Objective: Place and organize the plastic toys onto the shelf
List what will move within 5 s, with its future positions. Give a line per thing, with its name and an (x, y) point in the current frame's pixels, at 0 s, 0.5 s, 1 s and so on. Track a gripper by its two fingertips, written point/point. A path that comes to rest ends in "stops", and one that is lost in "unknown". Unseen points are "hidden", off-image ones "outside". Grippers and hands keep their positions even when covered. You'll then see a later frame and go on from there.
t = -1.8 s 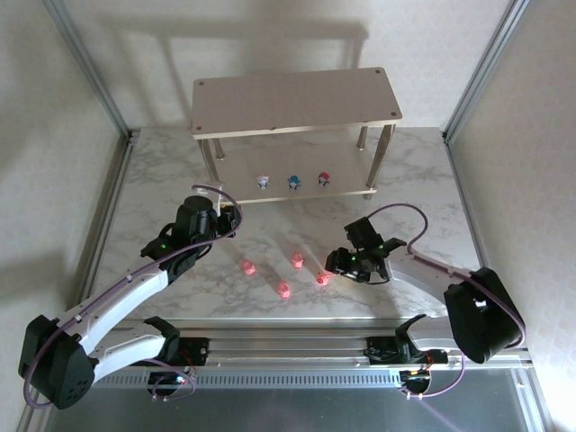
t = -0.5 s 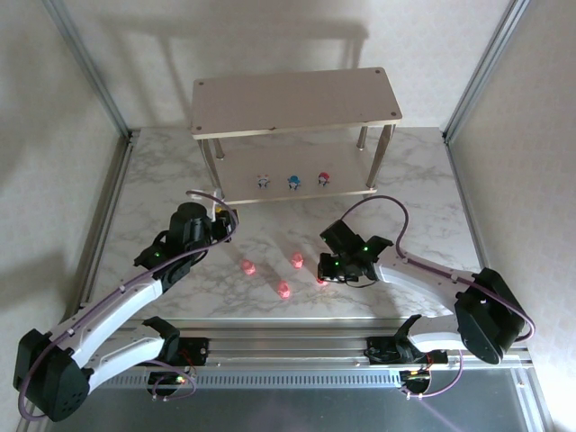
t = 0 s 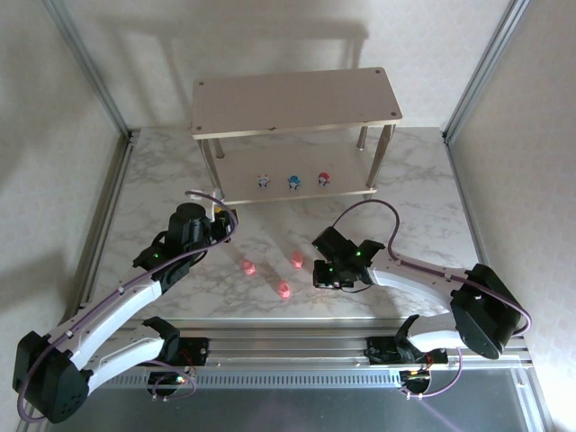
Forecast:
robot's left gripper: (220, 209)/(232, 210) (219, 209)/(231, 210) (216, 209)/(231, 209) (213, 209)/(228, 209) (212, 209)/(227, 210) (213, 211)/(227, 211) (214, 171)/(229, 172) (208, 172)/(224, 172) (206, 172)/(222, 172) stops
robot's right gripper: (317, 282)/(321, 282) (315, 289)/(318, 289) (312, 260)/(332, 260) (328, 262)/(345, 262) (325, 264)/(340, 265) (332, 264)/(335, 264) (356, 156)/(361, 156) (369, 119)/(374, 119) (372, 108)/(377, 108) (362, 105)/(367, 105) (357, 104)/(369, 103)

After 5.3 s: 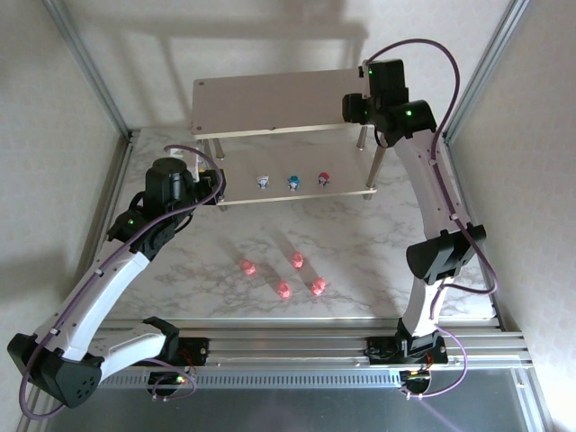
pink toy pig: (248, 266) (248, 266) hidden hidden hidden hidden hidden (250, 256) (249, 226) (224, 127) (224, 112)
robot's left gripper: (203, 171)/(219, 171) (209, 188)/(226, 189) (238, 264)/(252, 265) (242, 271)/(255, 270) (243, 268)/(257, 267) (241, 267)/(251, 265) (249, 264)/(251, 264) (252, 260)/(252, 260) (246, 223)/(247, 223) (222, 126)/(222, 126) (222, 108)/(222, 108)
robot's right gripper: (351, 106)/(371, 105) (361, 106)/(392, 106) (370, 167)/(399, 167) (354, 193)/(380, 193) (349, 192)/(376, 191) (348, 193)/(375, 192) (349, 193)/(376, 191) (352, 192)/(379, 191) (351, 189)/(377, 188) (346, 188)/(371, 187) (342, 183)/(368, 182)

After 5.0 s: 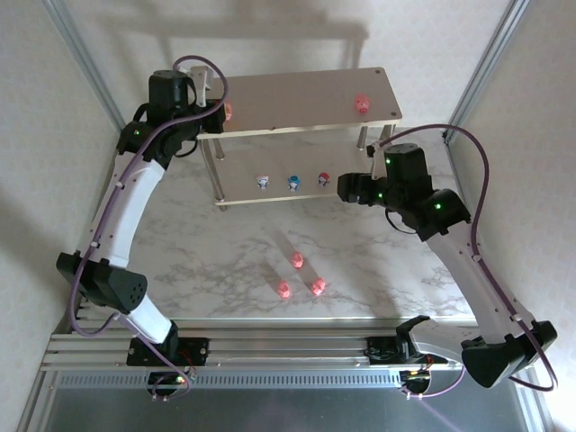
robot's left gripper: (222, 108)/(222, 108) (221, 109)/(225, 109) (214, 108)/(226, 108) (207, 106)/(222, 105) (203, 104)/(219, 103) (185, 123)/(201, 123) (233, 213)/(247, 216) (223, 213)/(238, 215) (212, 213)/(227, 214) stops
robot's right gripper: (342, 183)/(367, 182) (338, 182)/(363, 181) (338, 182)/(363, 181) (338, 182)/(363, 181) (337, 182)/(362, 181) (331, 210)/(354, 209) (317, 281)/(338, 281) (308, 287)/(328, 291) (305, 286)/(327, 291) (300, 278)/(323, 282) (304, 274)/(325, 276)

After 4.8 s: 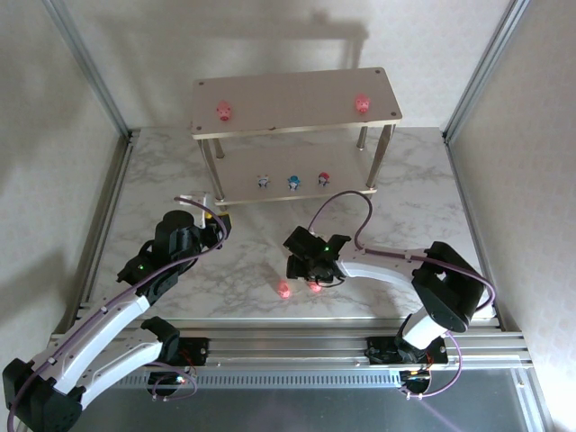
pink toy pig: (314, 284) hidden hidden hidden hidden (346, 105) hidden hidden hidden hidden hidden
robot's left gripper: (211, 213)/(225, 214) (210, 213)/(225, 214) (210, 213)/(224, 214) (210, 214)/(224, 215) (213, 191)/(226, 192) stops
robot's right gripper: (295, 271)/(317, 273) (307, 288)/(327, 286) (308, 286)/(323, 284) (312, 282)/(316, 282) (324, 170)/(331, 169) (341, 110)/(349, 108) (335, 104)/(342, 104) (330, 105)/(338, 105) (326, 107)/(339, 106) (320, 108)/(340, 108) (316, 110)/(336, 110)

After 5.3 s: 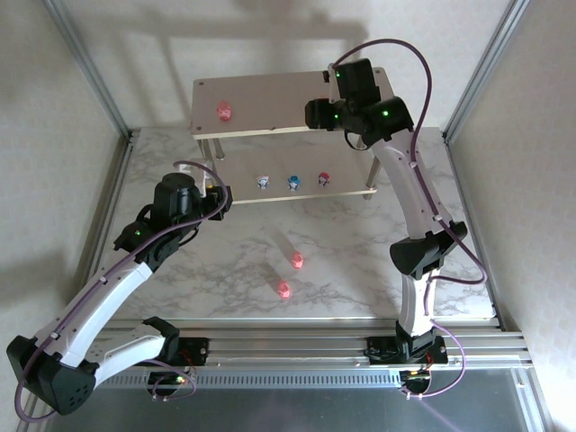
pink toy pig: (297, 260) (297, 260) (297, 260) hidden hidden hidden hidden (269, 123) hidden hidden hidden
robot's left gripper: (212, 187)/(227, 188) (216, 200)/(231, 200) (261, 256)/(274, 259) (280, 266)/(294, 270) (290, 259)/(304, 263) (290, 257)/(302, 260) (291, 255)/(295, 256) (269, 123)/(274, 124) (251, 114)/(256, 114) (255, 109)/(259, 109) (253, 110)/(266, 111)
robot's right gripper: (312, 115)/(332, 114) (335, 121)/(359, 120) (351, 178)/(375, 177) (340, 211)/(362, 209) (342, 212)/(366, 211) (344, 210)/(369, 209) (344, 208)/(369, 207) (336, 206)/(360, 205) (329, 199)/(351, 198) stops

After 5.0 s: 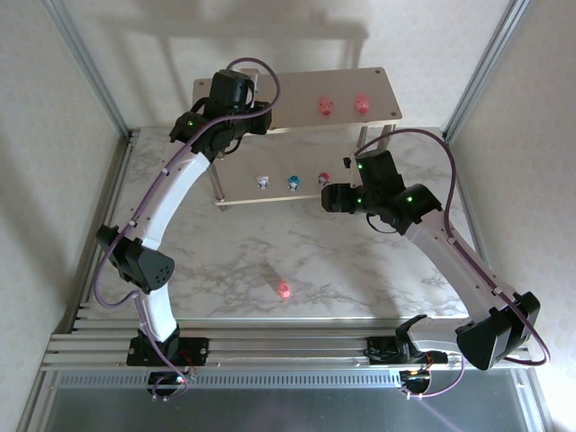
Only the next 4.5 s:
robot's left gripper: (253, 110)/(266, 111) (251, 110)/(267, 111) (255, 112)/(272, 113) (251, 110)/(269, 111) (235, 90)/(254, 91) (200, 180)/(217, 180) (195, 183)/(214, 183) (190, 182)/(210, 183) stops
robot's right gripper: (326, 197)/(349, 196) (326, 196)/(349, 195) (326, 195)/(349, 194) (328, 195)/(351, 194) (325, 203)/(346, 201) (289, 290)/(309, 280) (273, 298)/(293, 293) (276, 291)/(293, 288) (279, 292)/(288, 290) (284, 266)/(287, 266)

